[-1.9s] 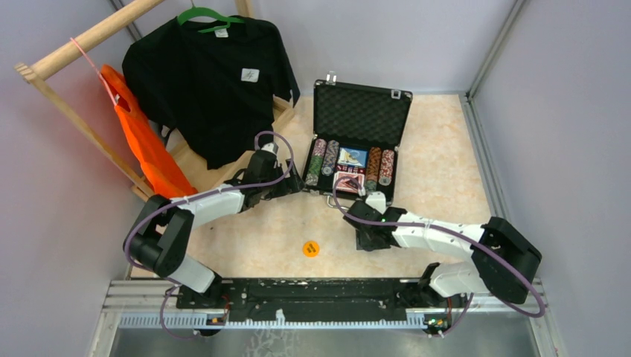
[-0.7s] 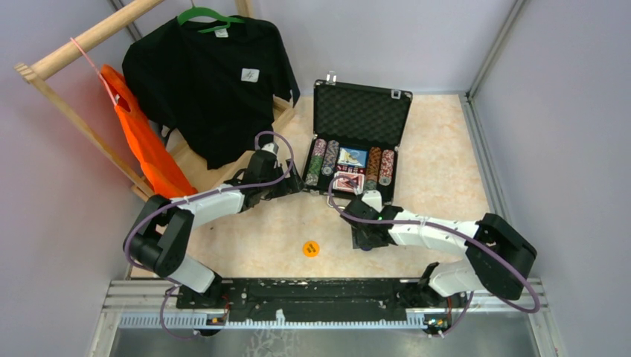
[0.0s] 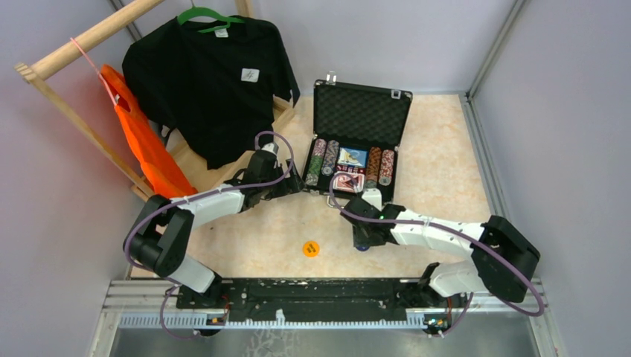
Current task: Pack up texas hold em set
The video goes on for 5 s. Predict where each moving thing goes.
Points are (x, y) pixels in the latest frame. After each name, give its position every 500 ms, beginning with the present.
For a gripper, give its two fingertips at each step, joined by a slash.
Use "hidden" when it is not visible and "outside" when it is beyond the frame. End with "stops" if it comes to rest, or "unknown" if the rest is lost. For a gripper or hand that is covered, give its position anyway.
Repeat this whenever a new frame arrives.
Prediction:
robot's right gripper: (359, 241)/(370, 240) (352, 238)/(373, 236) (356, 243)/(374, 241) (353, 244)/(371, 241) (353, 244)/(368, 242) (354, 243)/(366, 241) (345, 235)/(365, 232) (350, 244)/(367, 242) stops

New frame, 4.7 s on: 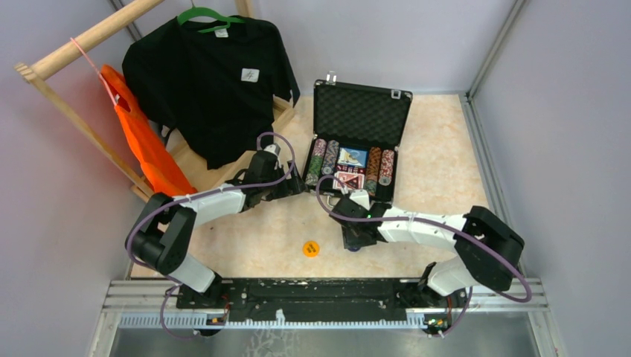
orange tank top: (147, 141) (147, 141) (147, 141) (147, 141) (147, 141) (147, 141) (149, 145) (151, 150) stops
robot's left gripper: (285, 191)/(306, 187) (285, 191)/(306, 187) (285, 192)/(306, 187) (286, 192)/(307, 188) (286, 192)/(307, 188) (286, 192)/(307, 188) (299, 191)/(319, 192) (324, 213)/(344, 225) (328, 232)/(348, 247) (335, 229)/(354, 243) (335, 233)/(353, 248)
robot's right gripper: (349, 243)/(361, 241) (342, 240)/(361, 237) (342, 242)/(361, 238) (340, 247)/(357, 244) (342, 247)/(355, 244) (343, 242)/(354, 240) (348, 222)/(371, 221) (378, 201)/(403, 205) (400, 193)/(425, 201) (410, 189)/(434, 201) (419, 187)/(443, 201)

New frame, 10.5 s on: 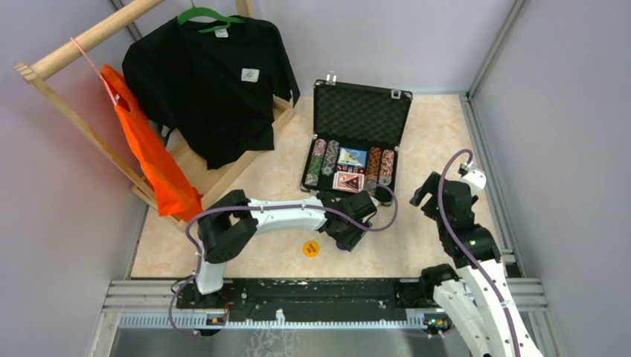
blue blind button: (343, 243) (343, 243) (343, 243) (343, 243) (343, 243) (343, 242) (344, 237) (345, 220) hidden hidden hidden
robot's left gripper: (338, 236)/(351, 247) (338, 236)/(351, 247) (338, 236)/(351, 247) (338, 236)/(349, 246) (338, 236)/(349, 245) (338, 236)/(349, 245) (337, 232)/(348, 240) (339, 217)/(350, 225) (342, 190)/(353, 197) (329, 174)/(350, 186) (305, 162)/(330, 171)
robot's right gripper: (418, 191)/(442, 204) (418, 191)/(441, 204) (419, 189)/(442, 202) (419, 189)/(442, 202) (419, 190)/(442, 202) (419, 190)/(442, 202) (419, 190)/(442, 202) (419, 189)/(441, 202) (418, 188)/(441, 200) (405, 191)/(428, 199) (370, 208)/(388, 205)

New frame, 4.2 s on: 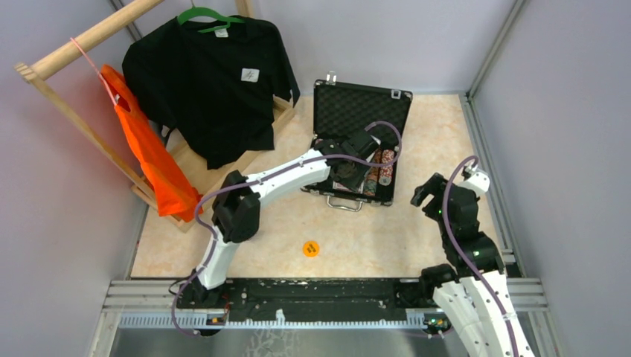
robot's left gripper: (343, 180)/(354, 187) (311, 174)/(334, 185) (290, 160)/(317, 164) (255, 177)/(280, 171) (227, 198)/(251, 182) (219, 231)/(236, 207) (223, 259)/(230, 231) (222, 255)/(236, 229) (210, 258)/(230, 235) (200, 249)/(217, 222) (193, 226)/(210, 200)
robot's right gripper: (418, 188)/(441, 200) (392, 198)/(412, 202) (345, 222)/(363, 214) (324, 233)/(341, 222) (294, 230)/(309, 218) (292, 234)/(308, 220) (297, 246)/(311, 231) (293, 236)/(308, 223) (271, 220)/(287, 209) (269, 217)/(286, 206) (271, 223)/(286, 212)

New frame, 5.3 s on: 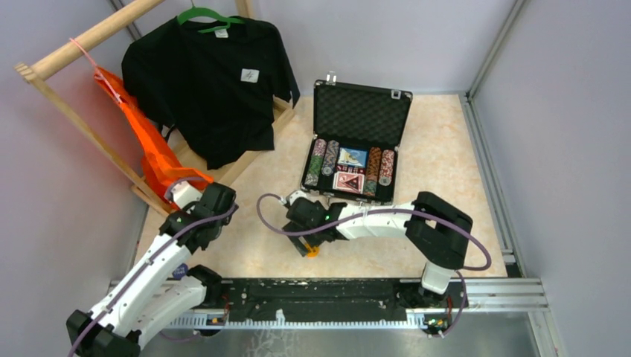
orange blind button: (311, 249) hidden hidden hidden hidden hidden hidden hidden (346, 176) hidden hidden
robot's left gripper: (205, 226)/(226, 204) (213, 221)/(232, 199) (214, 220)/(234, 199) (215, 220)/(236, 200) (216, 220)/(237, 200) (217, 221)/(237, 200) (217, 220)/(238, 200) (218, 219)/(239, 199) (219, 219)/(240, 199) (220, 206)/(241, 186) (209, 234)/(223, 209)
robot's right gripper: (301, 247)/(321, 230) (304, 253)/(325, 237) (305, 253)/(321, 241) (304, 253)/(316, 244) (306, 252)/(316, 245) (311, 246)/(322, 239) (323, 219)/(334, 213) (334, 185)/(345, 181) (338, 173)/(360, 167) (308, 176)/(329, 167) (273, 203)/(291, 191)

